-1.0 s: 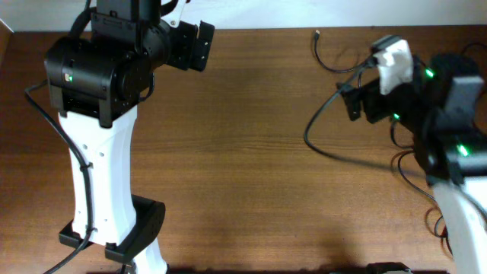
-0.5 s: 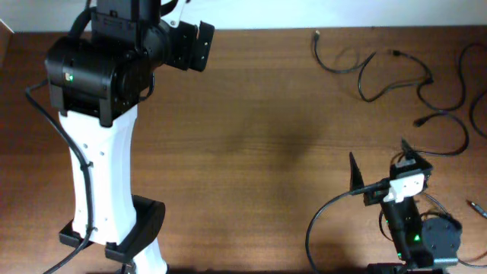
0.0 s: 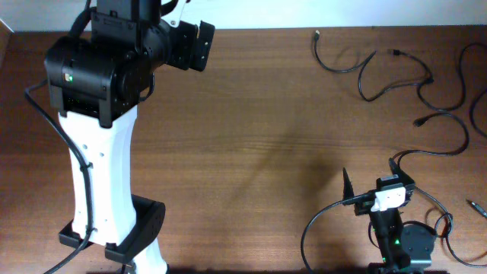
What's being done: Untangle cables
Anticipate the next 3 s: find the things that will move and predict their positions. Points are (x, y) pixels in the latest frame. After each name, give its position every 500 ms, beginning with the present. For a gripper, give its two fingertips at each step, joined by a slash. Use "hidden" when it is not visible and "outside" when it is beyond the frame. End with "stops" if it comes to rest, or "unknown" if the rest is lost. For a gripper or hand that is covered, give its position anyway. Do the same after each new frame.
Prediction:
robot's left gripper: (151, 17)/(205, 34) (151, 17)/(205, 34) (149, 71)/(201, 85) (147, 156)/(189, 166) (151, 164)/(190, 172) stops

